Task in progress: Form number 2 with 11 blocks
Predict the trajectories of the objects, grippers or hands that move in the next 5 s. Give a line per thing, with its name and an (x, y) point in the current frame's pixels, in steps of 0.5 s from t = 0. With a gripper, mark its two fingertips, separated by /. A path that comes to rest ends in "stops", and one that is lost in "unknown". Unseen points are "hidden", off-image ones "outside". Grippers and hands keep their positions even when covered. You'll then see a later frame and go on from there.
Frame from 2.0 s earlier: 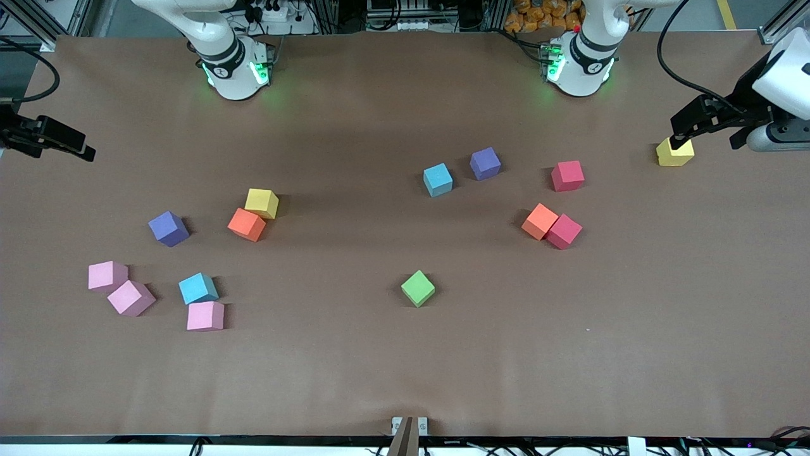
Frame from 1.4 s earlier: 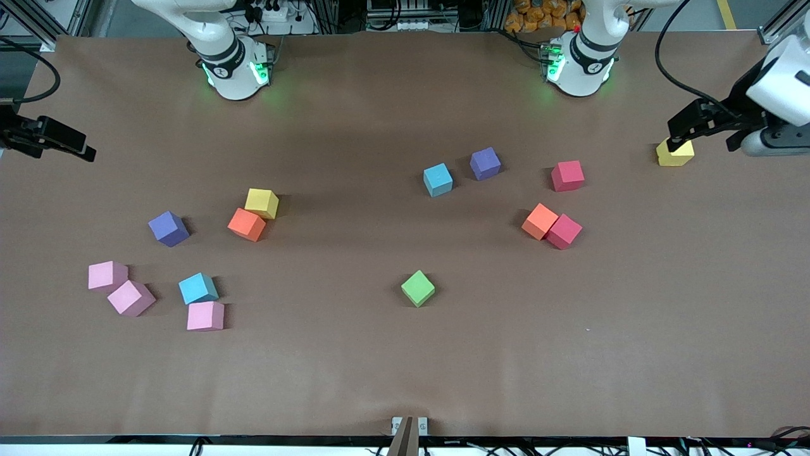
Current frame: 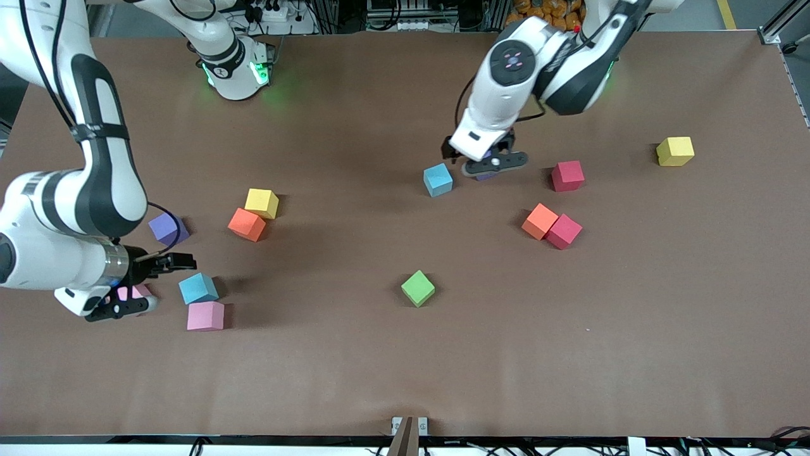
light blue block: (438, 180) (438, 180) (438, 180) (438, 180) (438, 180) (438, 180) hidden hidden hidden (404, 130) (404, 129)
light blue block: (199, 289) (199, 289) (199, 289) (199, 289) (199, 289) (201, 285) (202, 271) (228, 253) (253, 235) (285, 216) (319, 197)
robot's left gripper: (454, 162)/(490, 155) (430, 165)/(462, 157) (422, 171)/(453, 162) (425, 179)/(455, 169) (423, 181)/(452, 171) (426, 181)/(444, 175) (407, 153)/(427, 150) (397, 123)/(416, 122) (397, 122)/(415, 123) (393, 126)/(411, 125) (386, 128)/(415, 124)
robot's right gripper: (157, 274)/(193, 266) (166, 296)/(199, 283) (175, 297)/(207, 285) (179, 300)/(209, 285) (186, 298)/(205, 288) (187, 294)/(204, 283) (191, 276)/(208, 265) (221, 253)/(240, 244) (244, 234)/(264, 228) (274, 216)/(293, 210) (311, 196)/(330, 190)

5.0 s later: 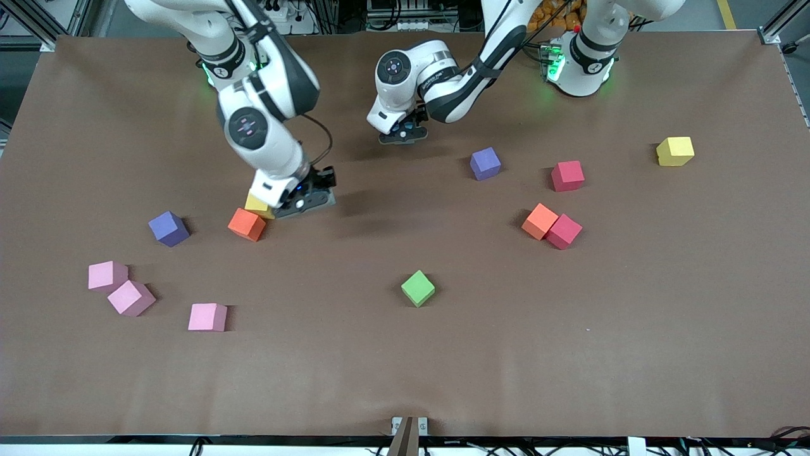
light blue block: (318, 198) (345, 180) (357, 167) (369, 154) (373, 147) (375, 140) (377, 135) stops
robot's left gripper: (386, 128)/(415, 123) (399, 137)/(431, 132) (444, 165)/(477, 161) (468, 173)/(500, 169) (476, 172)/(507, 166) (479, 171)/(509, 164) (477, 171)/(506, 161) (475, 170)/(504, 160) (472, 169)/(500, 160) (472, 168)/(491, 162) (469, 170)/(486, 163)
robot's right gripper: (309, 197)/(327, 191) (334, 181)/(351, 172) (338, 182)/(350, 168) (365, 162)/(369, 146) (369, 157)/(369, 141) (372, 143)/(373, 128) (379, 143)/(381, 128) (382, 141)/(384, 126) (383, 141)/(384, 125) (384, 144)/(387, 118) (381, 140)/(383, 113)

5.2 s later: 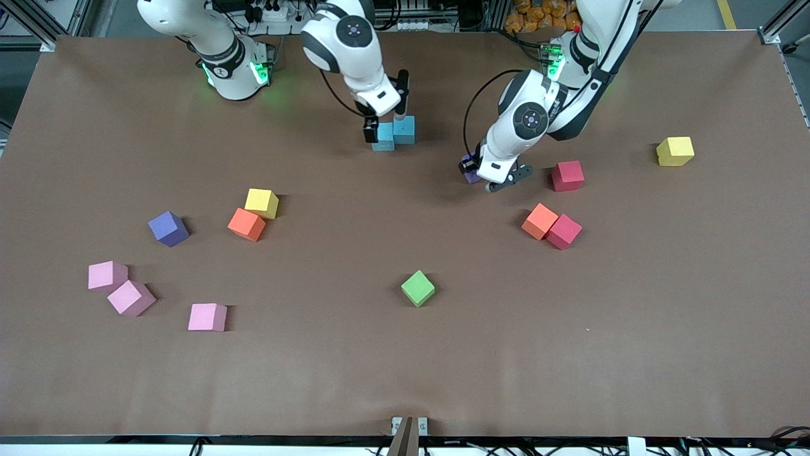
purple block: (475, 167) (460, 162) (443, 150) (434, 144) (429, 140) (427, 138) (429, 137) (430, 135) stops
robot's left gripper: (466, 170)/(482, 162) (451, 166)/(465, 155) (437, 156)/(447, 142) (428, 151)/(437, 136) (424, 149)/(432, 133) (420, 145)/(426, 128) (431, 150)/(431, 131) (430, 148)/(429, 130) (426, 145)/(425, 127) stops
robot's right gripper: (374, 141)/(377, 113) (321, 185)/(336, 156) (233, 224)/(261, 199) (202, 221)/(238, 214) (212, 200)/(247, 204) (222, 203)/(257, 208) (229, 209)/(263, 215) (237, 201)/(269, 206) (242, 199)/(272, 205) (250, 199)/(280, 205) (259, 201)/(278, 204)

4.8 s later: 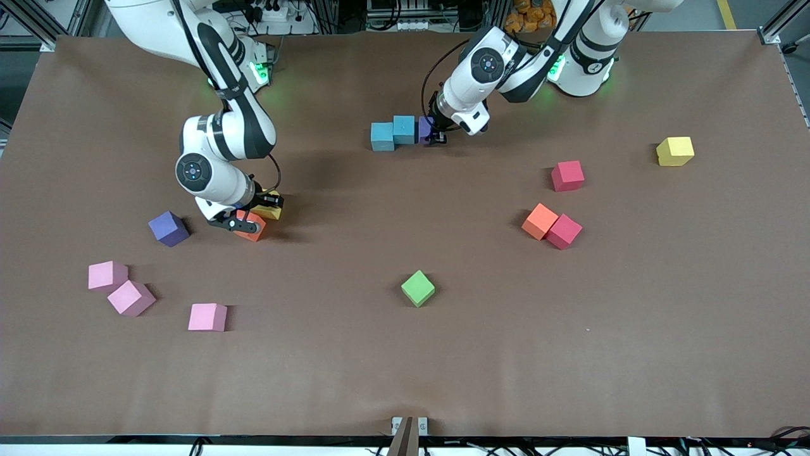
yellow block: (266, 205) (275, 205) (297, 205) (319, 205) (341, 204) (361, 201) (375, 199) (385, 198) (393, 195) (397, 193) (400, 190)
robot's left gripper: (428, 141)/(427, 123) (426, 139)/(425, 122) (426, 138)/(425, 121) (425, 138)/(425, 121) (424, 137)/(424, 120) (424, 138)/(423, 120) (423, 138)/(423, 121) (423, 140)/(423, 121) (423, 146)/(423, 117) (421, 143)/(422, 113) (427, 136)/(431, 107)
robot's right gripper: (257, 201)/(277, 204) (264, 202)/(284, 204) (283, 207)/(303, 208) (309, 204)/(329, 205) (329, 199)/(350, 199) (348, 196)/(369, 196) (364, 193)/(385, 194) (372, 192)/(393, 193) (382, 189)/(402, 190) stops

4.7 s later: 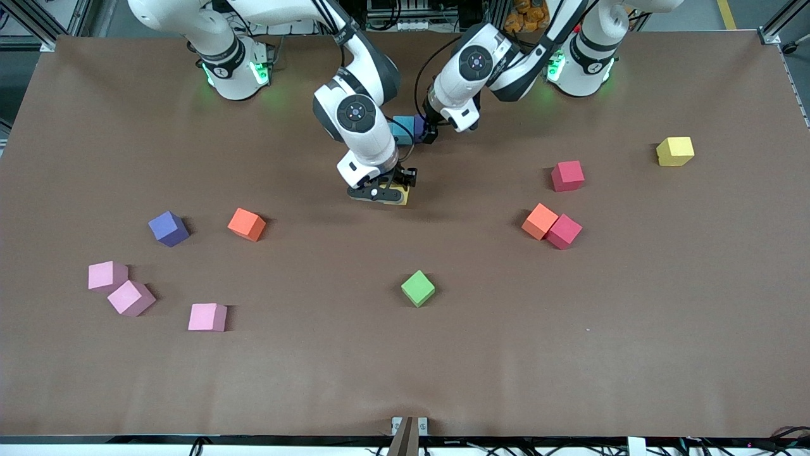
yellow block: (397, 193) (402, 188) (407, 183) (419, 170) (427, 162) (428, 156) (428, 152) stops
robot's left gripper: (422, 138)/(424, 108) (433, 141)/(438, 111) (453, 165)/(467, 138) (484, 195)/(499, 168) (513, 223)/(526, 193) (521, 233)/(535, 203) (531, 233)/(544, 203) (535, 233)/(548, 204) (534, 233)/(549, 204) (533, 237)/(550, 210) (535, 236)/(546, 218)
robot's right gripper: (385, 186)/(405, 188) (386, 185)/(406, 187) (394, 180)/(414, 182) (404, 168)/(424, 169) (411, 163)/(430, 164) (411, 157)/(429, 157) (414, 151)/(432, 151) (415, 149)/(433, 150) (416, 147)/(434, 148) (411, 145)/(440, 147) (413, 149)/(444, 150)

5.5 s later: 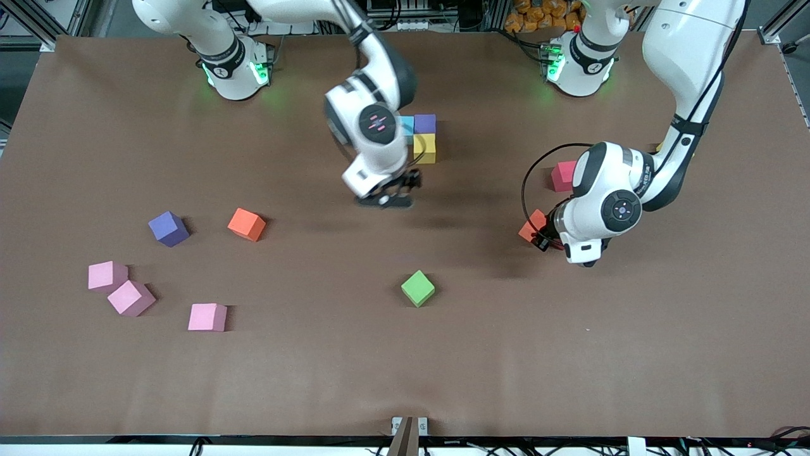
orange block: (535, 227) (502, 224) (465, 210) (449, 199) (440, 191) (434, 186) (430, 180) (427, 175) stops
orange block: (247, 224) hidden (247, 224) (247, 224) (247, 224) (247, 224) (247, 224) (247, 225) (255, 228) (277, 229) (309, 219)
robot's left gripper: (535, 237)/(545, 221) (503, 234)/(517, 221) (463, 218)/(481, 210) (430, 199)/(449, 194) (421, 186)/(440, 182) (421, 181)/(439, 178) (419, 176)/(437, 173) (417, 172)/(435, 169) (417, 170)/(435, 167) (417, 171)/(436, 168) (409, 176)/(440, 169)
robot's right gripper: (372, 188)/(406, 189) (287, 232)/(324, 231) (232, 250)/(269, 242) (225, 250)/(255, 231) (229, 247)/(251, 221) (237, 240)/(257, 212) (236, 238)/(255, 211) (237, 236)/(255, 211) (242, 237)/(253, 222) (271, 238)/(280, 221) (308, 226)/(316, 209)

